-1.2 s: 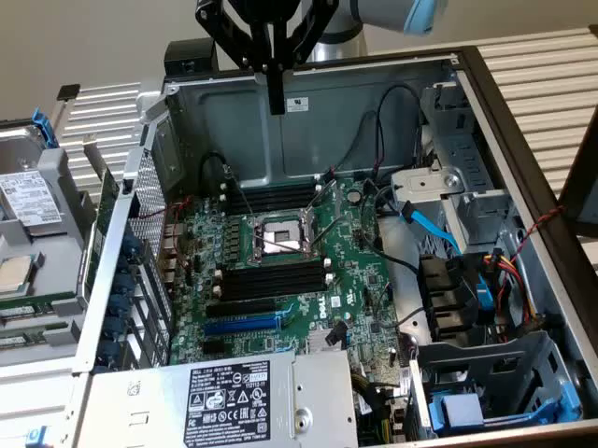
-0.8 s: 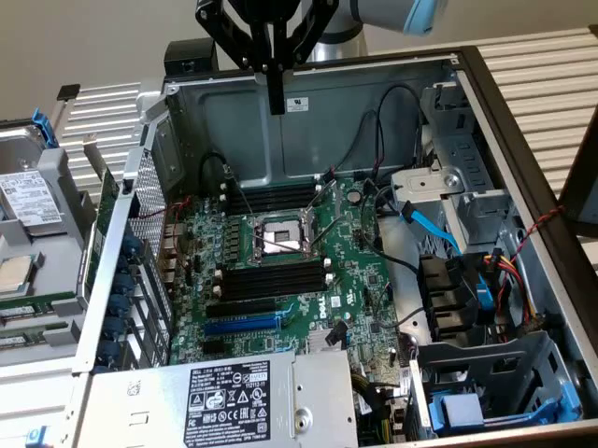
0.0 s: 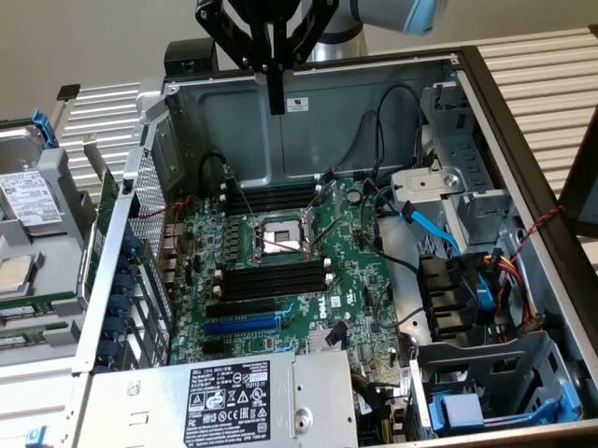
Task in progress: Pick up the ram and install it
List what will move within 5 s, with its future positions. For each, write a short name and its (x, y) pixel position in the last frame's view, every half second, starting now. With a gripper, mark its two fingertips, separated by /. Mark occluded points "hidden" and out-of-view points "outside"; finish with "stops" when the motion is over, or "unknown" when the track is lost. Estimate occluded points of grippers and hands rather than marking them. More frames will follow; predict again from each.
black robot gripper: (274, 114)/(281, 114) (259, 116)/(267, 116) (245, 119)/(252, 119) (230, 121)/(238, 121) (216, 123)/(223, 123) (194, 127)/(202, 126) (172, 132)/(179, 131) (149, 136)/(156, 135) (125, 141)/(133, 140) (102, 145)/(110, 144) (79, 150)/(87, 148)

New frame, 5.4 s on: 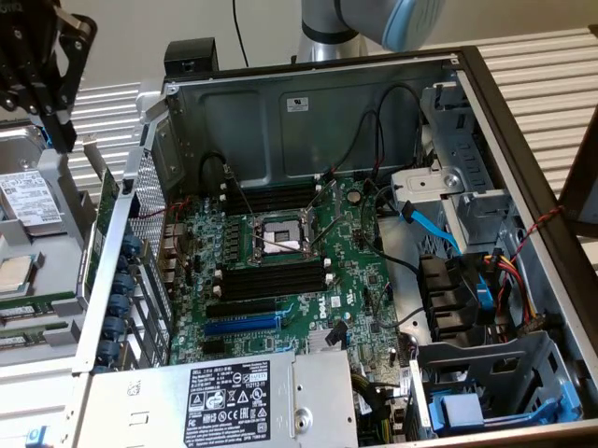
black robot gripper: (61, 153)/(68, 151) (48, 156)/(55, 154) (35, 158)/(43, 157) (23, 161)/(30, 159) (10, 163)/(17, 162) outside outside outside outside outside outside

